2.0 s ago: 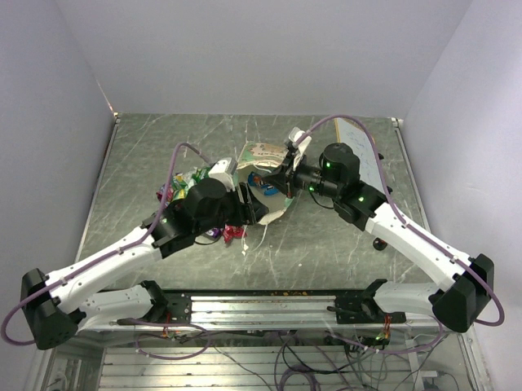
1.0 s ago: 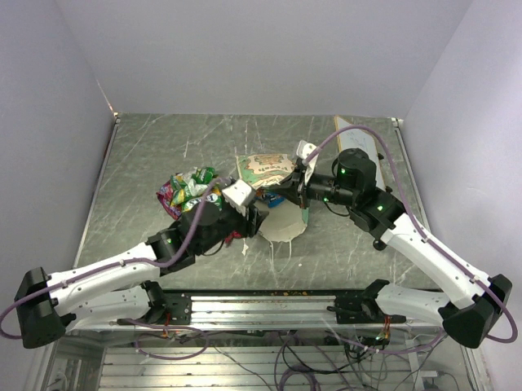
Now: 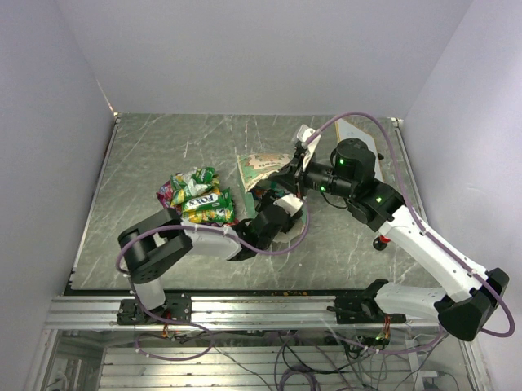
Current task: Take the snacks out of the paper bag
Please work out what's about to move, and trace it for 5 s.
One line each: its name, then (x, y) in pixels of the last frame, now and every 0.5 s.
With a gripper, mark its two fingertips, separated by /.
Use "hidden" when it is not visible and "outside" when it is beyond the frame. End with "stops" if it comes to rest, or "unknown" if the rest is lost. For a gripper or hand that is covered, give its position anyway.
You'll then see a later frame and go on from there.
green paper bag: (272, 195) (272, 198) (270, 203) (269, 205) (271, 206) (286, 185) (311, 190) stops
small blue snack packet: hidden hidden hidden hidden hidden (300, 202) (308, 181) (259, 166) hidden (198, 245) (199, 245)
teal snack pouch: (268, 191) hidden hidden hidden (269, 186) (284, 183) (311, 202) stops
robot's left gripper: (273, 197)/(292, 211) (269, 188)/(291, 204) (261, 197)/(281, 211) (263, 206)/(269, 210) (281, 208)/(287, 213) (304, 206)/(309, 212) (307, 174)/(313, 180) (234, 175)/(243, 176) (194, 234)/(202, 231) (190, 243)/(212, 233) (195, 218)/(221, 205)
robot's right gripper: (268, 177)/(268, 177) (270, 179)/(270, 179) (275, 177)/(275, 177) (275, 178)/(275, 178) (280, 162)/(280, 162) (311, 127)/(311, 127) (317, 128)/(317, 128) (307, 161)/(307, 161) (304, 159)/(304, 159) (302, 158)/(302, 158) (321, 143)/(321, 143)

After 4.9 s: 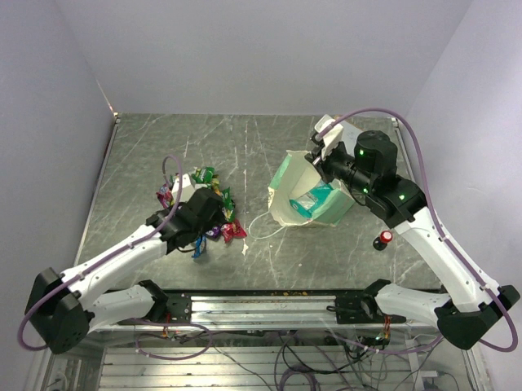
green paper bag: (310, 190) (318, 191) (313, 201) (318, 194) (287, 177) (273, 192) (274, 198) (276, 200) stops
teal snack pouch: (312, 200) (315, 205) (313, 211) (318, 209) (293, 180) (271, 188) (275, 194) (279, 196) (278, 194) hidden hidden
robot's left gripper: (193, 227)/(218, 214) (197, 216)/(223, 204) (202, 216)/(227, 204) (213, 210)/(238, 200) (224, 205)/(250, 198) (217, 208)/(242, 201) (242, 210)/(263, 211) (274, 221)/(284, 226) (282, 213)/(290, 217) (280, 196)/(295, 202) (269, 189)/(294, 197)
robot's right gripper: (306, 155)/(306, 155) (340, 132)/(340, 132) (293, 173)/(293, 173) (312, 138)/(312, 138) (311, 118)/(311, 118) (264, 202)/(264, 202) (259, 190)/(259, 190) (264, 177)/(264, 177) (265, 172)/(265, 172) stops

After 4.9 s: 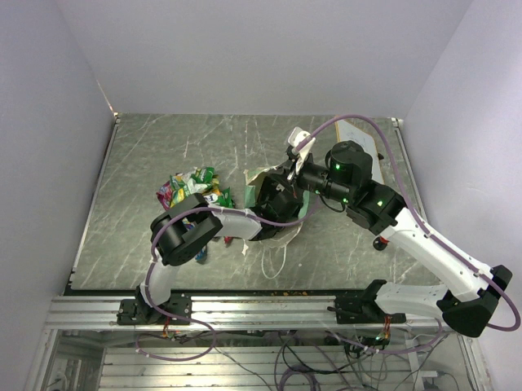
green paper bag: (276, 204) (276, 202) (277, 195) (276, 196) (281, 194) (284, 189) (285, 185) (301, 194) (305, 198) (289, 195) (293, 194)
teal snack pouch: hidden hidden (285, 199) (283, 203) (286, 201) (292, 192) (296, 190) (299, 173) (282, 141) (189, 129) (183, 186)
robot's left gripper: (270, 189)/(295, 198) (271, 191)/(291, 197) (282, 191)/(284, 192) (286, 198)/(289, 199) (281, 204)/(283, 205) (293, 186)/(296, 187) (289, 187)/(291, 189) (295, 173)/(297, 174) (281, 143)/(283, 144) (183, 129)/(185, 128) (168, 207)/(170, 206)
robot's right gripper: (267, 173)/(267, 173) (270, 174)/(270, 174) (273, 168)/(273, 168) (287, 146)/(287, 146) (302, 133)/(302, 133) (289, 144)/(289, 144) (306, 135)/(306, 135) (306, 144)/(306, 144) (315, 142)/(315, 142) (311, 139)/(311, 139) (332, 165)/(332, 165)

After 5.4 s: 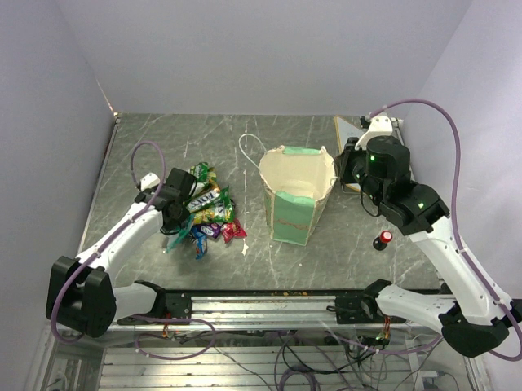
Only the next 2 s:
teal snack pouch: (178, 230) (172, 229) (166, 229) stops
robot's left gripper: (168, 227)/(179, 218) (168, 217)/(189, 195) (166, 183)/(186, 158) (130, 93)/(159, 74) (92, 90)/(126, 70)
robot's right gripper: (338, 158)/(339, 158) (328, 154)/(362, 151) (349, 139)/(385, 139) (394, 102)/(433, 108) (399, 104)/(437, 117)

